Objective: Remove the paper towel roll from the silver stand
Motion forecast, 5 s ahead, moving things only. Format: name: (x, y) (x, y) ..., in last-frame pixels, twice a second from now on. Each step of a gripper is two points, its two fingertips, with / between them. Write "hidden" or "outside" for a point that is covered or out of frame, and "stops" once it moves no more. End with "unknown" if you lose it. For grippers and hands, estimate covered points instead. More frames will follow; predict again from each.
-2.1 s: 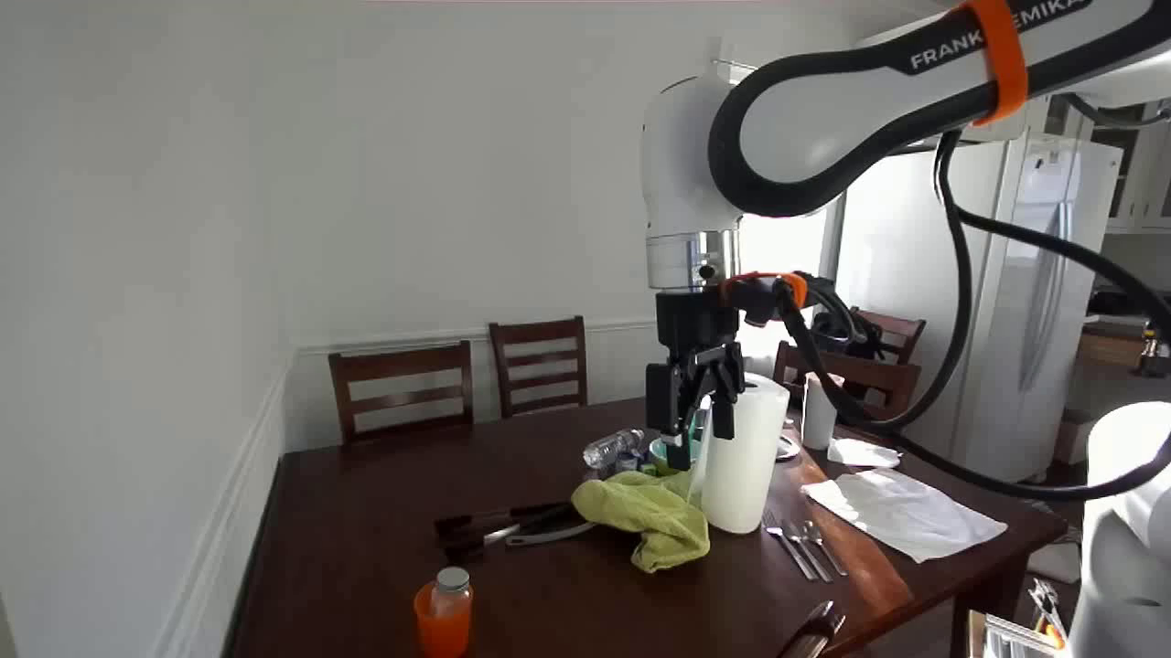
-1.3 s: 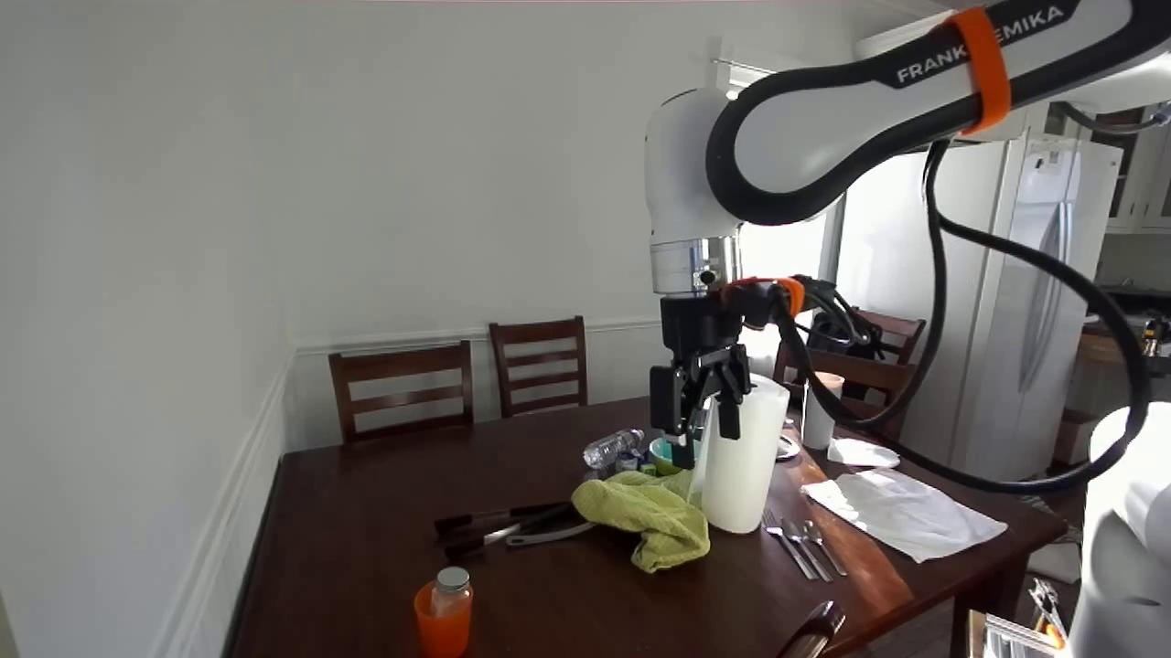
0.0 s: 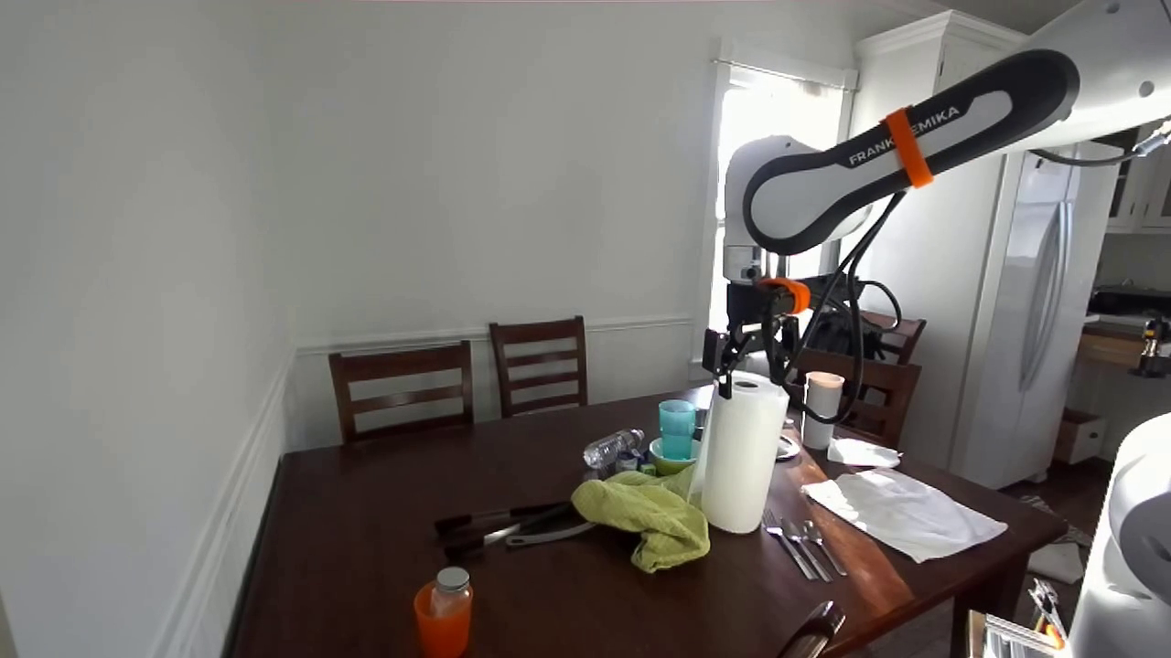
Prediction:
white paper towel roll: (741, 453) (741, 453) (741, 453) (741, 453) (741, 453) (741, 453) (741, 453) (741, 453) (737, 449) (735, 429) (734, 404)
gripper: (774, 382)/(726, 394) (803, 375)/(754, 377) (818, 371)/(769, 370) (824, 376)/(775, 374) (828, 385)/(780, 382) (808, 389)/(762, 382) (797, 395)/(752, 386) (782, 392)/(752, 386) (767, 389)/(759, 388) (764, 374)/(758, 373) (764, 354)/(758, 352)

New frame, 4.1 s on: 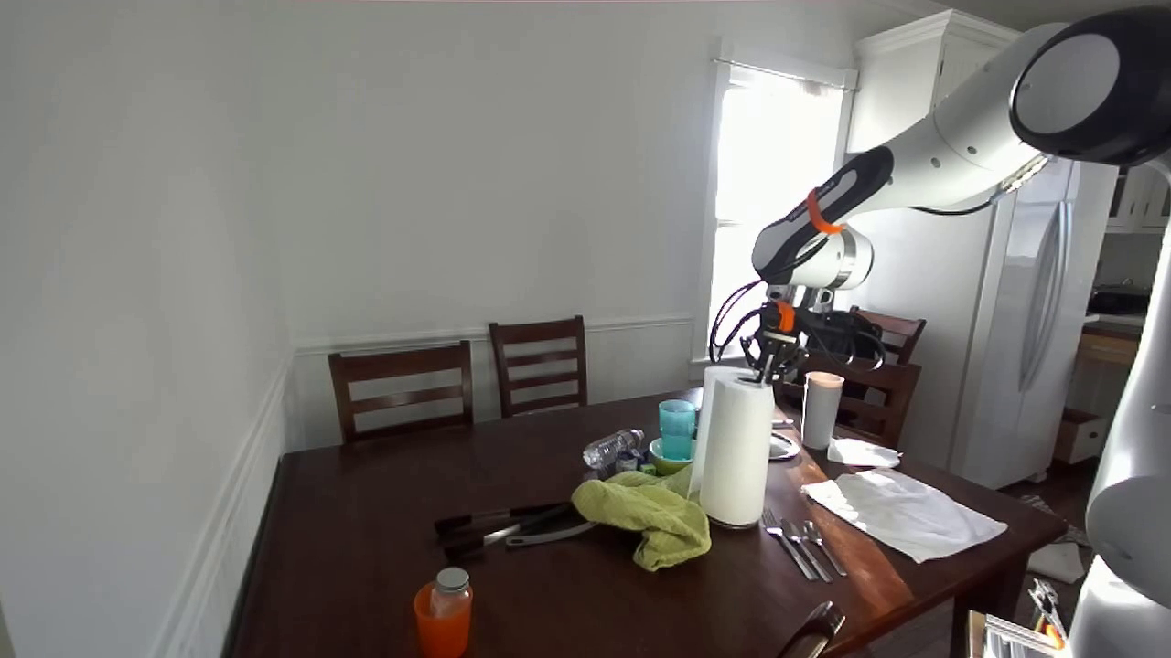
white paper towel roll: (736, 448) (735, 422) (734, 397) (734, 373) (734, 369) (734, 363) (731, 335) (728, 310) (736, 303) (763, 313) (786, 335)
gripper: (766, 388)/(759, 386) (764, 370)/(758, 368) (764, 345)/(759, 344) (767, 310)/(762, 308) (768, 307)/(762, 306) (767, 301)/(761, 300) (768, 271)/(762, 270) (763, 242)/(757, 240) (769, 230)/(763, 228) (792, 238)/(786, 236) (807, 257)/(801, 256)

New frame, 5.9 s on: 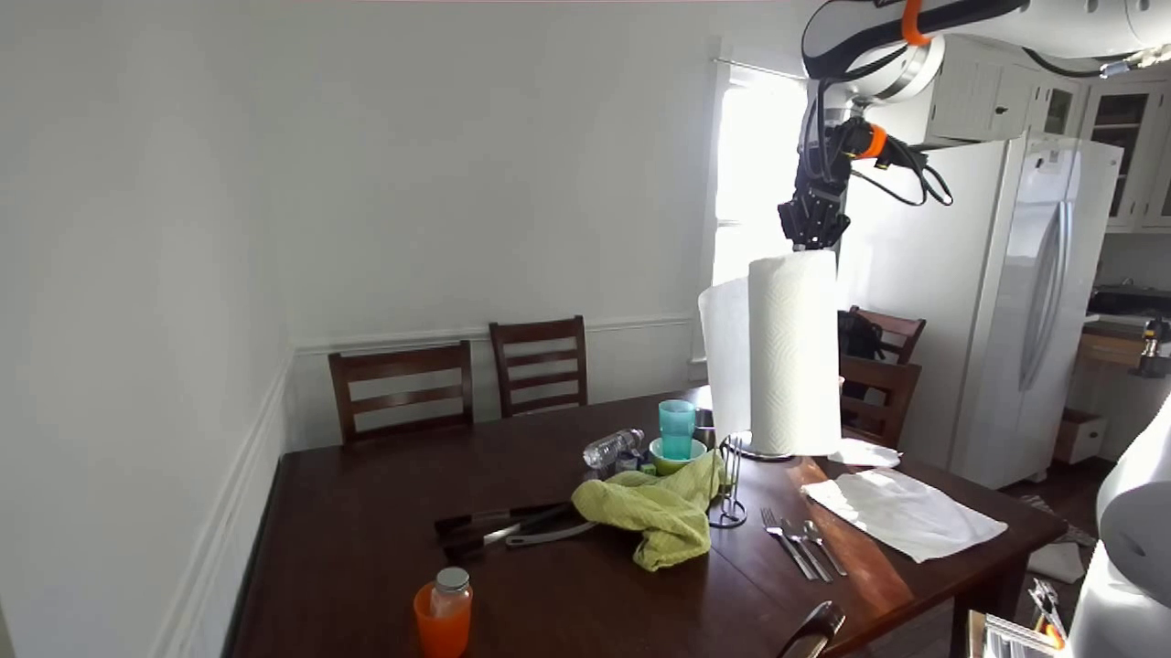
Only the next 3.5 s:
white paper towel roll: (794, 355) (809, 387) (814, 430) (797, 460) (784, 486) (779, 501) (784, 505) (792, 506)
gripper: (809, 272)/(803, 271) (817, 301)/(811, 300) (823, 337)/(817, 337) (811, 377)/(804, 377) (802, 403)/(796, 403) (799, 420)/(792, 420) (812, 411)/(779, 409) (826, 366)/(774, 363)

